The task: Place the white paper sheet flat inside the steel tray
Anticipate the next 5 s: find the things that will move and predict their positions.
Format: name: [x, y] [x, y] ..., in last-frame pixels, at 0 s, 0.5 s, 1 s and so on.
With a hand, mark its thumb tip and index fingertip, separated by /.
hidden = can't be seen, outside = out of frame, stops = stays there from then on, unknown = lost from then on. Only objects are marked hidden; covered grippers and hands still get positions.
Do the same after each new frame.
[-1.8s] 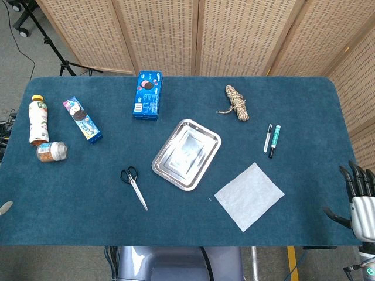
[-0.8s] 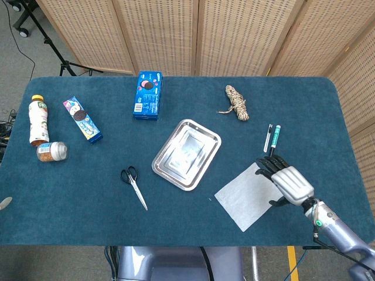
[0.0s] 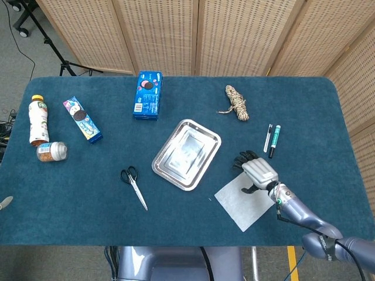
white paper sheet: [249, 196] [249, 196] [249, 198] [248, 198] [244, 192] [223, 175] [195, 173] [185, 165] [180, 159] [178, 157] [183, 156]
right robot hand: [242, 190]/[233, 167] [244, 184]/[237, 165] [245, 181]/[240, 166] [246, 180]/[243, 168] [243, 174]/[240, 163] [224, 160]/[220, 148] [195, 157]/[190, 146] [186, 148]/[180, 138] [179, 143]/[173, 133] [176, 141]/[169, 131] [177, 139]/[167, 124]

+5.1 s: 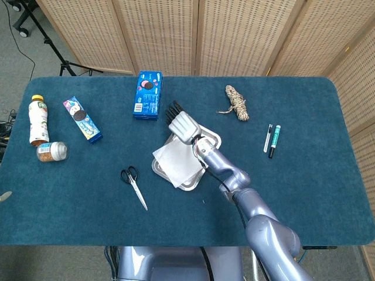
right robot hand: [178, 138]/[167, 121] [181, 139]/[167, 122] [201, 159]/[187, 143] [217, 164]/[205, 149] [215, 167]/[203, 154] [210, 170]/[199, 159] [209, 169]/[199, 157] [209, 164]/[199, 152] [208, 162]/[199, 149] [207, 160]/[198, 146] [205, 159]/[195, 145]
left robot hand: [11, 192]/[0, 150] [15, 194]/[0, 151] [23, 196]/[6, 152] stops

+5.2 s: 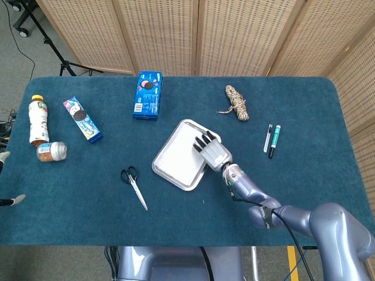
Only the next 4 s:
right robot hand: [204, 159]/[193, 145] [197, 171]/[183, 157] [204, 173]/[190, 159] [195, 183]/[181, 171] [195, 184]/[182, 173] [197, 184]/[185, 174] [193, 181]/[178, 168] [203, 165]/[184, 145] [265, 166]/[258, 126]

